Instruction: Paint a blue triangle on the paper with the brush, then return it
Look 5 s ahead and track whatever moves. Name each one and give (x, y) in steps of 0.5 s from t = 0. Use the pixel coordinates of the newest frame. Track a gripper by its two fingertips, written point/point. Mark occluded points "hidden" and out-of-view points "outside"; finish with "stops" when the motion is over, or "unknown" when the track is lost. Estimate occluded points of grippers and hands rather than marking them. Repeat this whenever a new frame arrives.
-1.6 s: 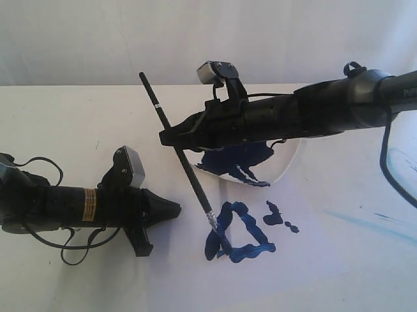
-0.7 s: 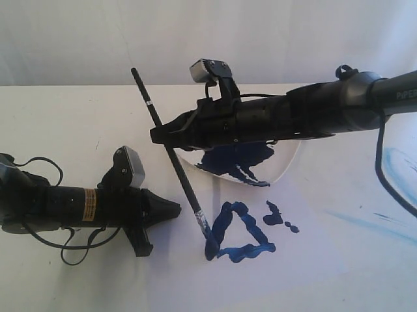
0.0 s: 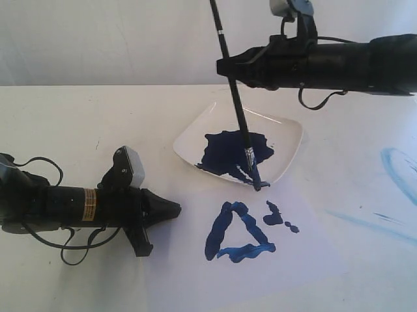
black paintbrush: (235, 95) (238, 95) (240, 95) (244, 98) (253, 115) (256, 128) (250, 135) stops
robot's left gripper: (180, 211)/(181, 213) (180, 211)/(181, 213) (180, 211)/(181, 213) (180, 211)/(181, 213) (180, 211)/(181, 213) (180, 211)/(181, 213) (180, 211)/(181, 213) (173, 173)/(173, 175) (56, 89)/(58, 91) outside outside
robot's right gripper: (215, 67)/(220, 67) (229, 64)/(234, 63) (235, 56)/(240, 57) (237, 74)/(241, 76) (246, 87)/(251, 89) (245, 101)/(249, 103) (236, 104)/(248, 109) (285, 68)/(290, 69) outside outside outside

